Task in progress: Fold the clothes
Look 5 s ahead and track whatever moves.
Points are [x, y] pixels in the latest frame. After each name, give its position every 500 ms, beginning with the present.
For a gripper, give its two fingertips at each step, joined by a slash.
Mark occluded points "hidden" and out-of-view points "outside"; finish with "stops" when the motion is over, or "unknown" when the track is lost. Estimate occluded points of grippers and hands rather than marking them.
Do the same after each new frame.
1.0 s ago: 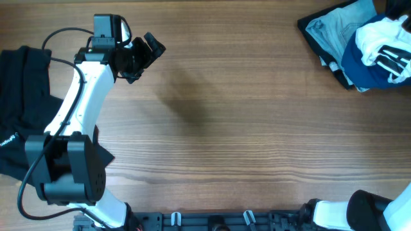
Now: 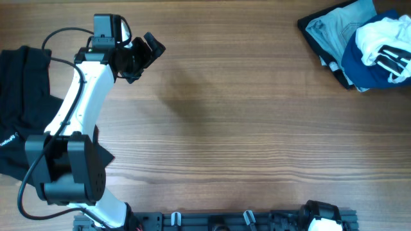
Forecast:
robot's left gripper: [143, 68]/[164, 49] [143, 68]/[164, 49] [143, 68]/[164, 49] [143, 68]/[164, 49] [143, 68]/[164, 49] [137, 55]/[162, 43] [114, 2]/[150, 9] [73, 11]/[121, 18] [31, 104]/[94, 105] [23, 210]/[89, 207] [73, 147]/[121, 148]
robot's right gripper: [399, 230]/outside outside [286, 136]/[328, 117] [270, 138]/[301, 120] stops

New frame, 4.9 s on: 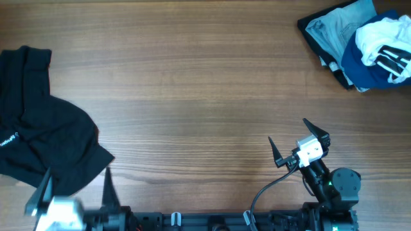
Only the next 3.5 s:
robot's left gripper: [58, 168]/[111, 168] [102, 126]/[140, 131] [112, 125]/[147, 131] [113, 119]/[149, 127] stops

